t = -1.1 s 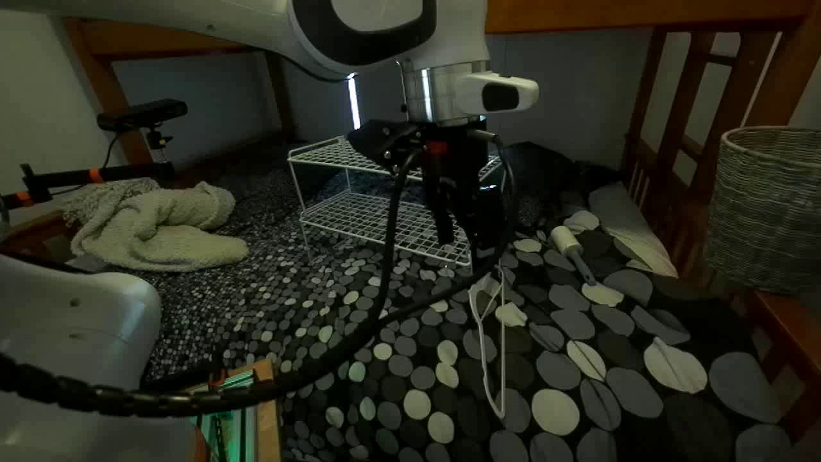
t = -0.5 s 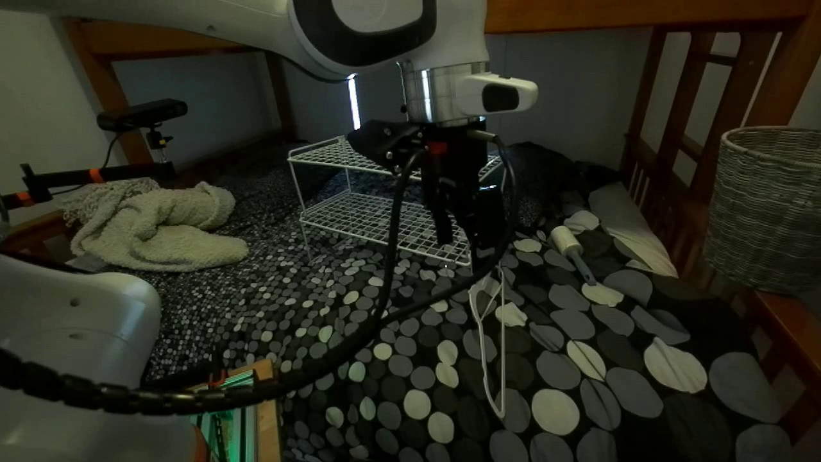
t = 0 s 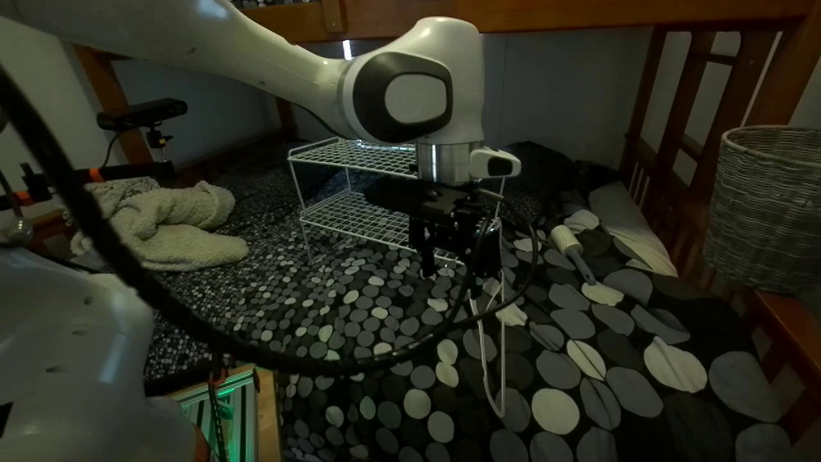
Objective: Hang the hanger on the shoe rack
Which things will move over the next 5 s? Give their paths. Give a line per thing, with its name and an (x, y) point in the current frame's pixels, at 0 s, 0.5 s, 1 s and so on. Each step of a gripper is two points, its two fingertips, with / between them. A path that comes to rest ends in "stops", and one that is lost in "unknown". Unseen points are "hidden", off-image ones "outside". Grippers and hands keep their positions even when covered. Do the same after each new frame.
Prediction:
white clothes hanger: (489, 336) (489, 336) (489, 336) (489, 336) (489, 336) (489, 336) (489, 336) (489, 336) (491, 334) (494, 325) (495, 316)
gripper: (476, 297)/(431, 278) (483, 305)/(438, 299) (479, 314)/(436, 309) (484, 322)/(442, 320) (491, 331)/(451, 330) (490, 334)/(464, 333) (499, 331)/(470, 331) (490, 331)/(478, 332) (490, 331)/(488, 331) (494, 320)/(491, 320) (496, 316)/(493, 317)

